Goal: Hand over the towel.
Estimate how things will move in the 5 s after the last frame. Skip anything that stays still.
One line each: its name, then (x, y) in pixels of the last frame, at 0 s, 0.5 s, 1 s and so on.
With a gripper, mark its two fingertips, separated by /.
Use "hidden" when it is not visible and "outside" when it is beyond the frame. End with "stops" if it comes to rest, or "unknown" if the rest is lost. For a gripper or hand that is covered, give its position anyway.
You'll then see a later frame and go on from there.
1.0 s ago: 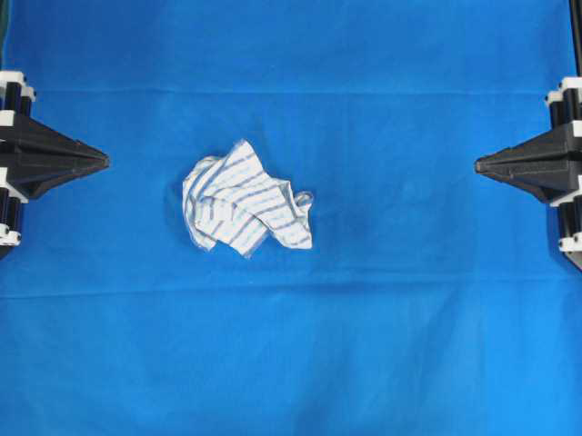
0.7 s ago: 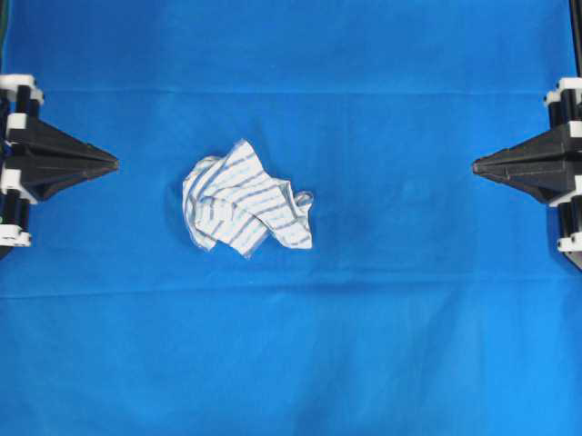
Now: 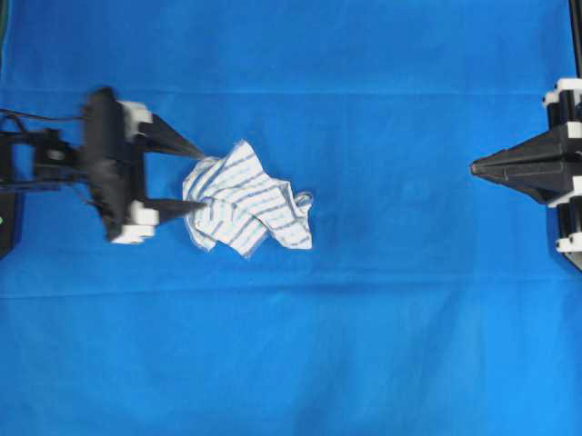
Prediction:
white towel with blue stripes: (244, 200) (247, 200) (251, 200) (265, 192) (277, 186) (275, 185) (272, 186) (256, 188) (240, 190) (241, 190) (270, 181)
left gripper: (204, 155)/(206, 205) (225, 167)/(228, 214) (227, 175)/(230, 202) (239, 161)/(238, 183) (248, 150)/(246, 167) (249, 150)/(246, 167) (251, 151)/(247, 168) (254, 155)/(251, 170) (257, 159)/(255, 173) (254, 144)/(247, 190) (191, 122)/(186, 193)
right gripper: (470, 165)/(470, 172) (460, 169)/(460, 175) (458, 169)/(458, 175) (459, 168)/(459, 174) (458, 167)/(458, 173) (433, 162)/(433, 175) (326, 149)/(328, 200) (280, 161)/(281, 194) (234, 173)/(234, 188) (231, 176)/(231, 186) (269, 174)/(269, 184)

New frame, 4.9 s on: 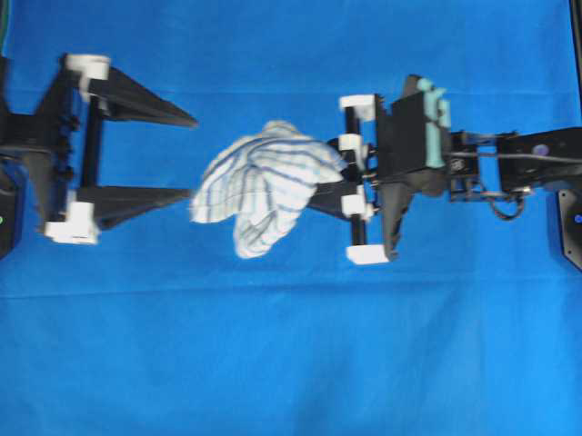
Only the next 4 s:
white towel with blue stripes: (265, 183) (284, 174) (288, 177) (283, 183) (279, 183) (273, 181) (266, 179) stops
left gripper: (197, 123)/(193, 193) (173, 121)/(169, 192) (163, 120)/(158, 191) (168, 121)/(165, 190) (172, 121)/(169, 189) (172, 121)/(169, 189) (172, 121)/(169, 189) (161, 120)/(159, 189) (80, 113)/(75, 185)
right gripper: (265, 176)/(265, 186) (279, 168)/(279, 178) (285, 170)/(285, 180) (283, 176)/(282, 187) (293, 163)/(292, 182) (313, 138)/(311, 170) (334, 113)/(331, 159) (356, 106)/(353, 154) (444, 96)/(440, 148)

